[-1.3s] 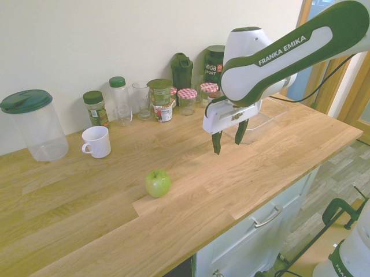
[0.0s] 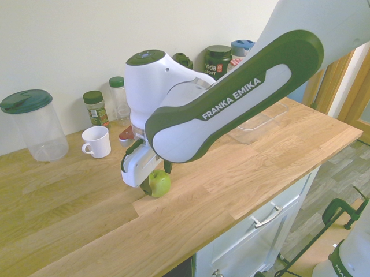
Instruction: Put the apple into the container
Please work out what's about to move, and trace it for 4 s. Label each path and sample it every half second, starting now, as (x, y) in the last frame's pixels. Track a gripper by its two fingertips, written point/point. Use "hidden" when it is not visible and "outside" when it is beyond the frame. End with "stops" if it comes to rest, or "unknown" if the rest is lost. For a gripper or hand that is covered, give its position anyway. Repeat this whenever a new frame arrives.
green apple: (158, 184) (155, 186) (153, 185) (149, 161) (198, 104) (242, 90) (255, 105) (253, 116) (250, 119)
robot gripper: (149, 195)/(168, 173) (150, 204)/(168, 181) (152, 203)/(168, 184) (147, 178)/(164, 161) (193, 116)/(210, 110) (236, 100)/(252, 97) (249, 114)/(266, 111) (247, 124)/(263, 121) (245, 126)/(261, 122)

